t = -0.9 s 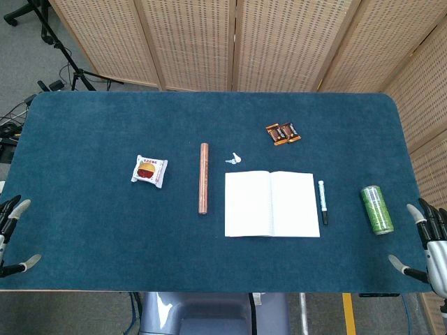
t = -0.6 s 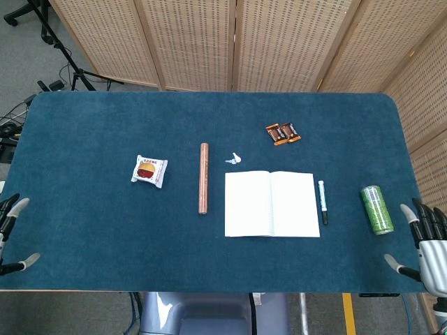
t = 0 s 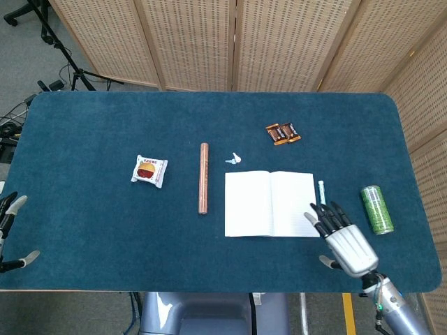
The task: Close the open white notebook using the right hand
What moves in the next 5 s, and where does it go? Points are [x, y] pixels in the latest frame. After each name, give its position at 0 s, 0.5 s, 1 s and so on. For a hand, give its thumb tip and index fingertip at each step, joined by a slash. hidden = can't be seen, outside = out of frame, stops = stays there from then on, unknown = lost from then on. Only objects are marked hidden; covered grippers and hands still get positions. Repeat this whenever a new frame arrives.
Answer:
white notebook: [272, 204] [272, 204] [272, 204] [272, 204] [272, 203] [274, 200] [276, 195] [279, 192] [286, 191] [297, 190] [310, 189]
white marker with black cap: [323, 202] [323, 202] [323, 202] [323, 202] [323, 202] [323, 202] [324, 202] [325, 202] [330, 203] [336, 203] [339, 204]
left robot hand: [39, 251]/[27, 196] [36, 251]/[22, 195] [35, 250]/[20, 194] [32, 249]/[15, 193] [30, 249]/[13, 193] [30, 249]/[13, 193] [31, 250]/[14, 194] [31, 250]/[15, 194] [31, 251]/[15, 195] stops
right robot hand: [320, 257]/[305, 214] [284, 247]/[263, 209] [264, 245]/[241, 208] [255, 236]/[235, 202] [252, 231]/[234, 199] [254, 225]/[239, 202] [257, 222]/[245, 201] [260, 220]/[250, 200] [268, 213]/[258, 197] [283, 204]/[271, 190] [300, 200]/[297, 188]

